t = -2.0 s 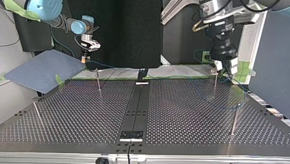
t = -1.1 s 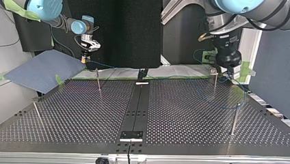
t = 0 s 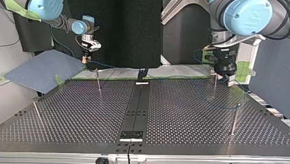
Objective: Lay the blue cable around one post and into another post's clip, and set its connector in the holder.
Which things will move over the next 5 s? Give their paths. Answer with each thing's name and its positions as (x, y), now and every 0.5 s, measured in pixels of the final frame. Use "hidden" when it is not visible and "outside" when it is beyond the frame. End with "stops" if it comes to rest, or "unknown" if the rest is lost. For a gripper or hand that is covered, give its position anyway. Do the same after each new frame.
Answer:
robot's left gripper: (225, 81) (223, 87) (231, 79) (233, 77) (240, 75) (241, 75) (241, 75) (246, 78) (244, 90) (240, 94) (246, 96)

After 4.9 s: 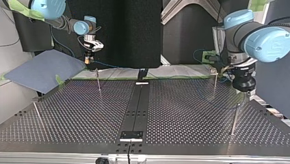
blue cable: (191, 79) (192, 79) (196, 75) (195, 79) (194, 83) (192, 86) (191, 88) stops
robot's left gripper: (245, 95) (246, 98) (263, 106) (270, 117) (265, 128) (269, 139) (265, 135) (259, 129) (257, 126) (248, 119) (241, 118)

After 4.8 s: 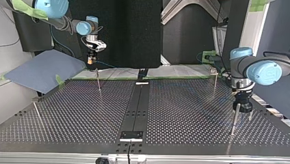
robot's left gripper: (243, 117) (240, 116) (239, 115) (233, 107) (226, 101) (225, 97) (227, 94) (229, 93) (229, 89) (224, 85) (227, 84)

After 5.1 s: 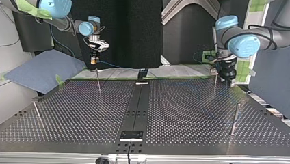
robot's left gripper: (228, 83) (241, 79) (253, 87) (248, 89) (242, 88) (241, 88) (241, 88) (241, 86) (223, 78) (200, 69) (188, 59)

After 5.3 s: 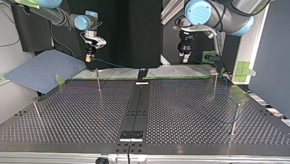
robot's left gripper: (183, 58) (175, 56) (162, 51) (145, 47) (141, 49) (137, 59) (136, 69) (139, 69) (143, 62) stops
robot's right gripper: (90, 58) (85, 55) (84, 57) (88, 58) stops

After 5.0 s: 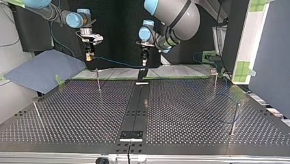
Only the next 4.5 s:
blue cable: (188, 84) (188, 84) (188, 84) (187, 83) (187, 83) (185, 80) (183, 78) (182, 77) (176, 70) (156, 61)
robot's left gripper: (144, 64) (143, 68) (143, 69) (142, 69) (140, 67) (133, 63) (121, 61) (120, 60) (121, 62) (120, 64)
robot's right gripper: (91, 58) (91, 58) (91, 58) (91, 58) (89, 58) (81, 57) (76, 60) (75, 61) stops

